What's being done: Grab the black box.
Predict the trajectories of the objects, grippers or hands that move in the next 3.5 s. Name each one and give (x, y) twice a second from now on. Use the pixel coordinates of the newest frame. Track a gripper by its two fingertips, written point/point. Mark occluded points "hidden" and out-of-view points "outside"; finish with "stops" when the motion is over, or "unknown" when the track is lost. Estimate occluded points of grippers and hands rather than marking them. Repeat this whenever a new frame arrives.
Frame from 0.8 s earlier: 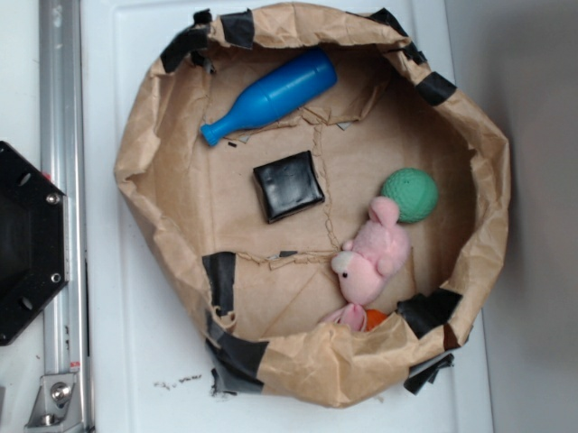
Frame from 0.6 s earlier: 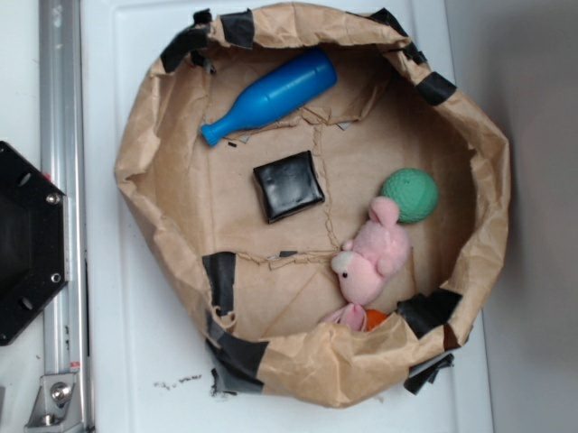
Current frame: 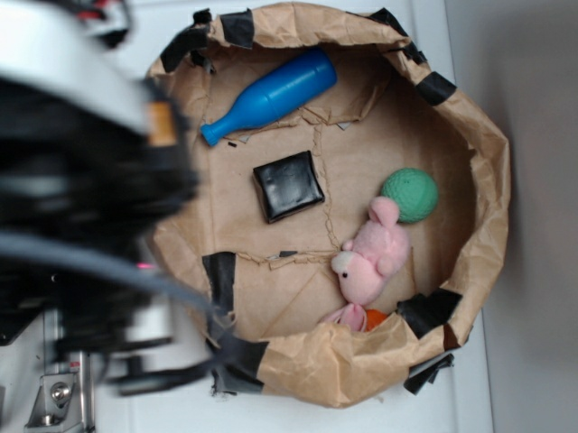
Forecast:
blue plastic bottle: (275, 95) hidden (275, 95) (275, 95) (275, 95) (284, 86) (285, 86) (288, 90)
pink plush bunny: (371, 262) (371, 262) (371, 262) (371, 262) (371, 262) (384, 266) stops
robot gripper: (135, 144)/(140, 244) (257, 135)/(266, 228) (257, 133)/(265, 216) (270, 139)/(287, 213) (280, 144)/(299, 204) (309, 142)/(329, 199) (313, 149)/(330, 204) (297, 157)/(310, 207)

